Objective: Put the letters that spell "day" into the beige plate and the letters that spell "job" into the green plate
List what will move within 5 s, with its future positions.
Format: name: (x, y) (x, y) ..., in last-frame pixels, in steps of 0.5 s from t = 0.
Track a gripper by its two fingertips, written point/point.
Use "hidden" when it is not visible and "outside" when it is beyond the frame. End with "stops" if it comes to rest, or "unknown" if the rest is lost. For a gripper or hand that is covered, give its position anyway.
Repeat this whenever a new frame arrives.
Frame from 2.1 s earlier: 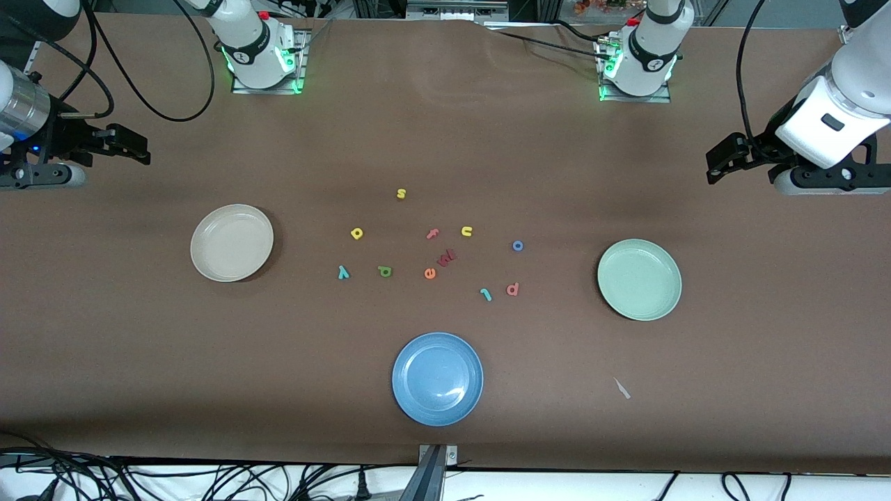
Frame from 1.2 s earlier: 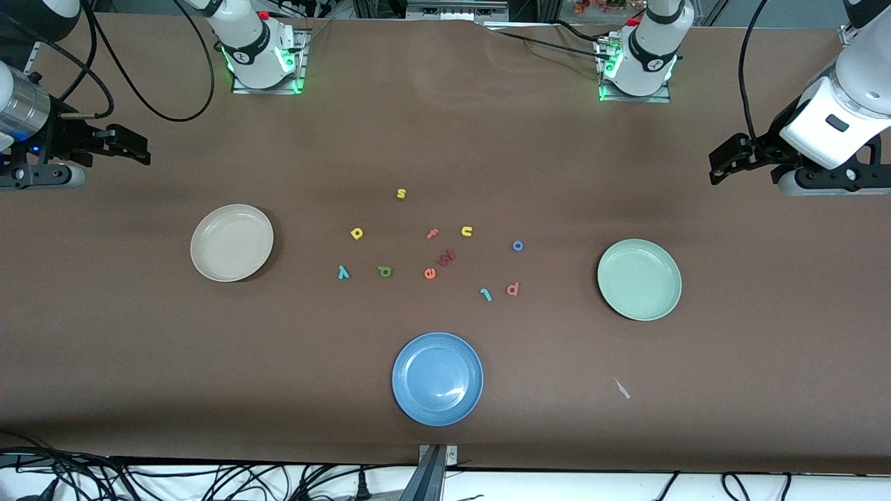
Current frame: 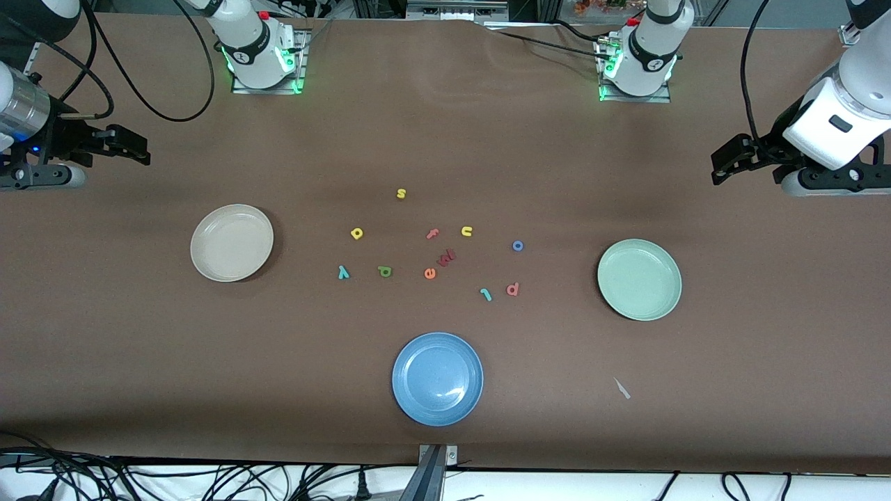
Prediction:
robot's left gripper: (715, 179)/(771, 177) (717, 179)/(773, 177) (717, 179)/(773, 177) (719, 179)/(775, 177) (719, 179)/(775, 177) (719, 179)/(775, 177) (717, 180)/(773, 179) (715, 181)/(771, 179) (714, 181)/(770, 180) (702, 189)/(756, 188) (699, 189)/(754, 188)
robot's right gripper: (94, 162)/(147, 160) (94, 162)/(147, 161) (94, 162)/(147, 161) (94, 163)/(147, 161) (94, 163)/(147, 161) (94, 163)/(147, 161) (94, 163)/(147, 161) (94, 163)/(147, 161) (95, 163)/(147, 161) (100, 163)/(153, 161) (125, 173)/(176, 168)

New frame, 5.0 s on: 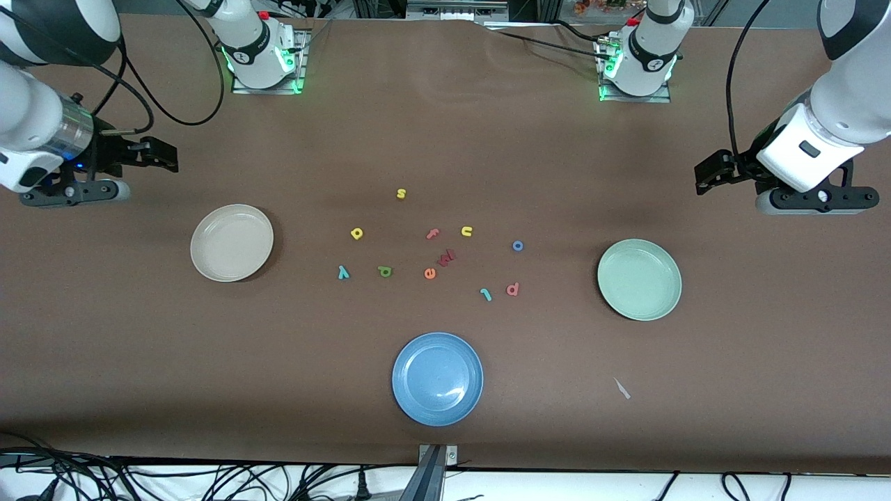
robot's left gripper: (699, 189)/(754, 188) (661, 190)/(714, 194) (655, 190)/(708, 195) (648, 188)/(700, 194) (604, 201)/(651, 210) (559, 253)/(600, 262) (508, 274)/(545, 283) (501, 283)/(530, 291) (497, 288)/(523, 295) (501, 287)/(522, 292) (515, 289)/(525, 292)
robot's right gripper: (124, 172)/(175, 168) (171, 183)/(219, 173) (220, 204)/(265, 196) (272, 213)/(314, 206) (301, 220)/(339, 213) (327, 235)/(362, 224) (338, 240)/(371, 228) (342, 240)/(369, 230) (351, 240)/(368, 234) stops

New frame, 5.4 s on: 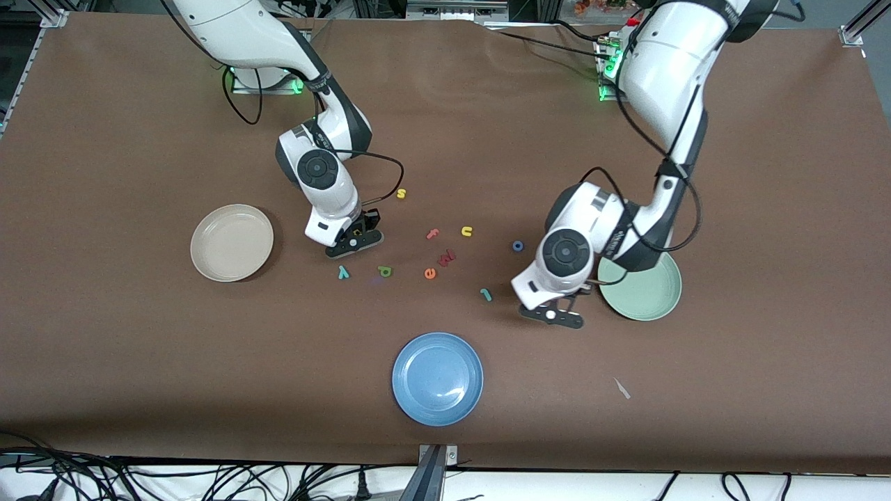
robot's left gripper: (548, 286)/(558, 288) (622, 281)/(634, 283) (621, 274)/(631, 277) (608, 270)/(632, 277) (568, 263)/(605, 273) (511, 270)/(549, 267) (494, 303)/(526, 287) (487, 314)/(518, 296) (477, 300)/(505, 286) (489, 296)/(496, 292) (492, 296)/(495, 294)
robot's right gripper: (352, 239)/(364, 235) (352, 239)/(362, 235) (329, 242)/(340, 239) (279, 247)/(291, 245) (238, 249)/(250, 248) (232, 255)/(267, 253) (267, 259)/(306, 255) (300, 268)/(337, 266) (319, 272)/(353, 271) (326, 275)/(353, 274) (332, 277)/(350, 276)

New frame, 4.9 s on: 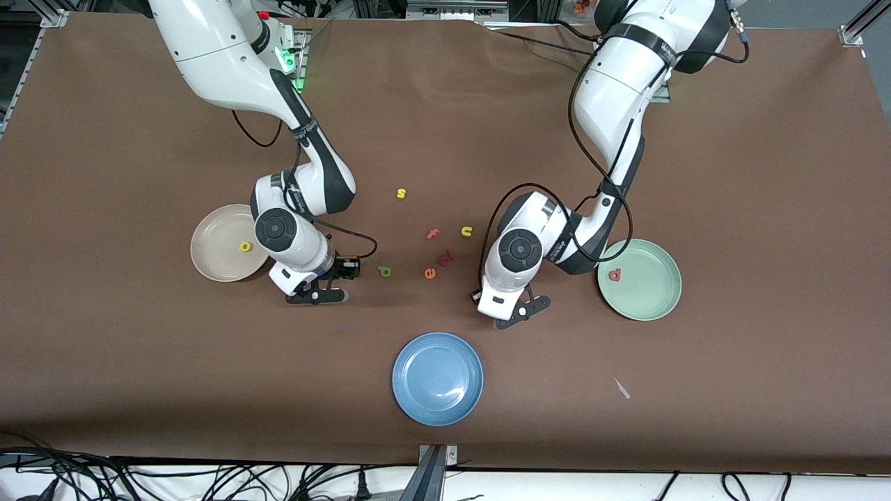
robot's left gripper: (491, 295)/(494, 293) (525, 298)/(528, 297) (586, 298)/(589, 298) (630, 284)/(633, 285) (615, 270)/(628, 272) (612, 269)/(651, 276) (598, 232)/(638, 240) (568, 232)/(606, 234) (529, 242)/(565, 242) (502, 245)/(538, 248) (502, 246)/(534, 248)
robot's right gripper: (331, 277)/(351, 276) (337, 277)/(348, 277) (342, 276)/(351, 275) (301, 270)/(311, 269) (263, 246)/(274, 245) (235, 244)/(248, 240) (240, 245)/(277, 239) (298, 250)/(335, 244) (339, 261)/(375, 251) (358, 268)/(392, 258) (364, 271)/(393, 262)

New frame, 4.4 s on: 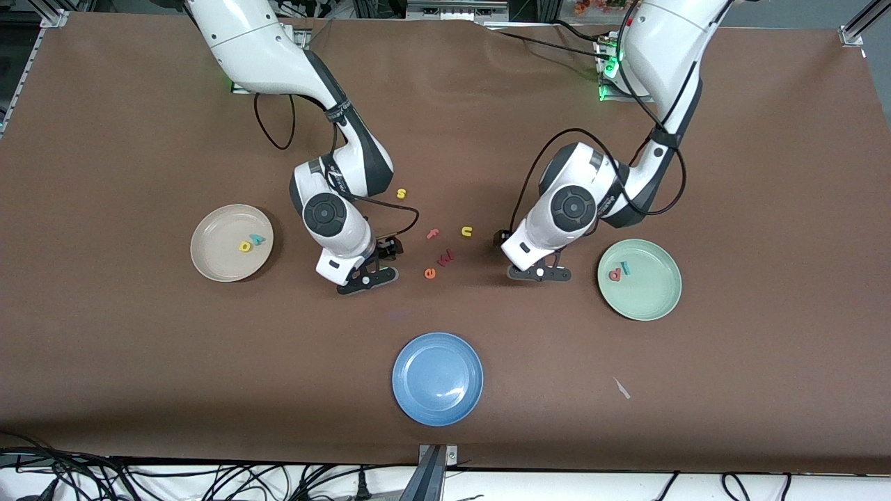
robot's left gripper: (504, 245)/(539, 248) (502, 246)/(535, 249) (508, 245)/(528, 247) (515, 245)/(524, 246) (565, 244)/(576, 245) (647, 261)/(658, 266) (642, 272)/(650, 279) (629, 270)/(648, 288) (649, 258)/(684, 286) (674, 248)/(719, 273) (710, 221)/(763, 235)
robot's right gripper: (357, 268)/(392, 257) (364, 271)/(393, 261) (368, 270)/(390, 263) (370, 270)/(389, 264) (371, 271)/(390, 265) (375, 272)/(393, 266) (376, 272)/(392, 267) (378, 272)/(389, 268) (379, 272)/(390, 268) (379, 272)/(391, 268) (367, 273)/(378, 269)

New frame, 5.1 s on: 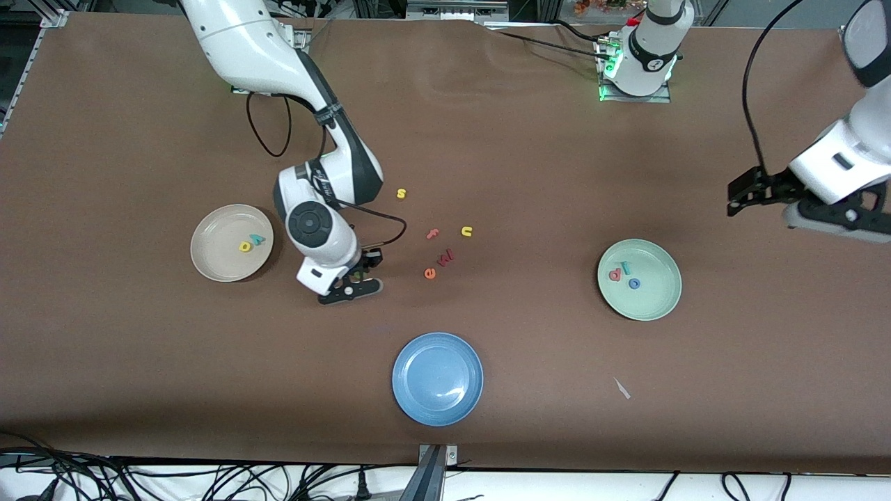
green letter d: (363, 274) (298, 261) hidden hidden (244, 259) hidden hidden hidden (244, 259) stops
robot's left gripper: (728, 212)/(783, 223) (742, 192)/(797, 194) (738, 188)/(792, 189) (737, 188)/(791, 188) (732, 188)/(786, 189) (731, 189)/(785, 190) (730, 187)/(785, 189) (729, 187)/(784, 188) (721, 185)/(776, 188) stops
robot's right gripper: (355, 272)/(367, 269) (292, 258)/(305, 256) (246, 252)/(259, 252) (206, 256)/(235, 255) (217, 253)/(257, 252) (224, 245)/(266, 243) (242, 228)/(287, 224) (188, 195)/(238, 191) (114, 183)/(167, 181) (90, 183)/(142, 182) (96, 189)/(149, 188)

